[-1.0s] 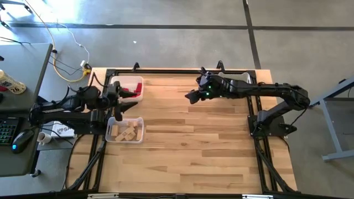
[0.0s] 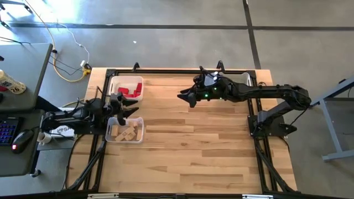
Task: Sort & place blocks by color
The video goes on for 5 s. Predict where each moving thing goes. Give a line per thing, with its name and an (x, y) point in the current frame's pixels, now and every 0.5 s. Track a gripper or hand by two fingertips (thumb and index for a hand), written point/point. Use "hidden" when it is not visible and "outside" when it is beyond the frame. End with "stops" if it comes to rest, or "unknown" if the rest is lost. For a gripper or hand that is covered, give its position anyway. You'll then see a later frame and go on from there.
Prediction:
human hand: outside outside outside outside outside outside outside outside outside (2, 169)/(12, 164) (15, 134)/(23, 134)
robot's right gripper: (177, 95)/(180, 92) (196, 88)/(199, 83) (211, 97)/(213, 92) (220, 102)/(221, 98) (224, 106)/(224, 101) (222, 110)/(222, 106) stops

